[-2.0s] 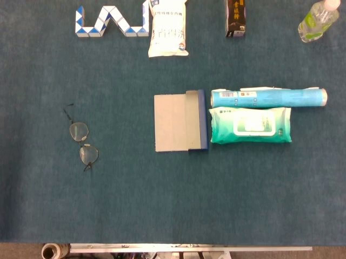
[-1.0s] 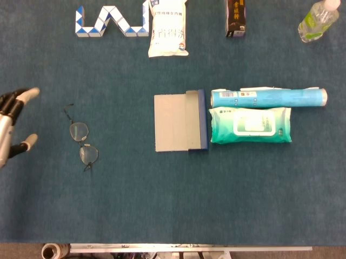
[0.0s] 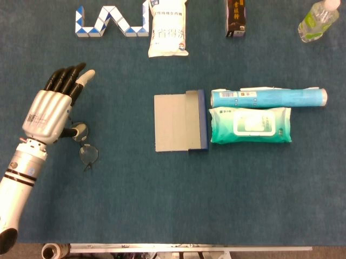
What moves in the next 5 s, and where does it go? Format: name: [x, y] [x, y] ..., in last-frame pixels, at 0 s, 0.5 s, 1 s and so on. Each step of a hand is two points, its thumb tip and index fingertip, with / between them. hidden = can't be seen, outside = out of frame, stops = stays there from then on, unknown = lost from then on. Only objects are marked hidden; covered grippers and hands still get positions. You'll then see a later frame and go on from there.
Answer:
thin-framed eyeglasses: [82, 140] [82, 140] [82, 140] [82, 138] [76, 131] [68, 122] [65, 118] [65, 118] [65, 118] [65, 118] [69, 118]
left robot hand: [84, 126]/[94, 71] [87, 116]/[92, 60] [81, 107]/[81, 52] [67, 103]/[63, 48] [48, 105]/[43, 50] [38, 112]/[29, 57] [40, 117]/[30, 62] [27, 112]/[20, 64] [11, 108]/[6, 64] [17, 106]/[13, 64] [41, 106]/[41, 63]

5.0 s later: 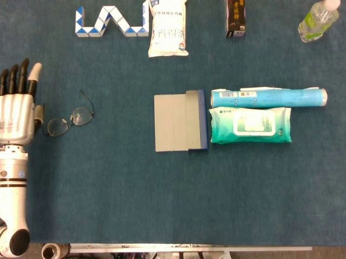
thin-framed eyeglasses: [69, 118] [71, 118] [71, 119] [69, 120] [66, 121] stops
left robot hand: [39, 106]/[39, 63] [62, 106]/[65, 66] [69, 106]/[74, 66] [73, 106]/[78, 68] [69, 104]/[72, 65] [54, 91]/[53, 47] [71, 86]/[73, 40] [93, 85]/[102, 39] [84, 88]/[92, 43] [65, 98]/[72, 54] [61, 106]/[68, 64]

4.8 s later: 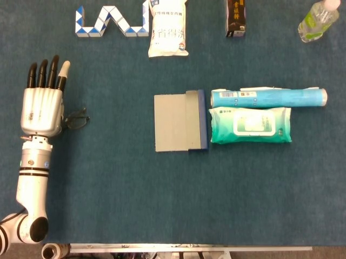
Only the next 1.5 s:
left robot hand: [62, 105]/[68, 62] [61, 109]/[66, 68] [60, 113]/[64, 72] [59, 111]/[62, 70]

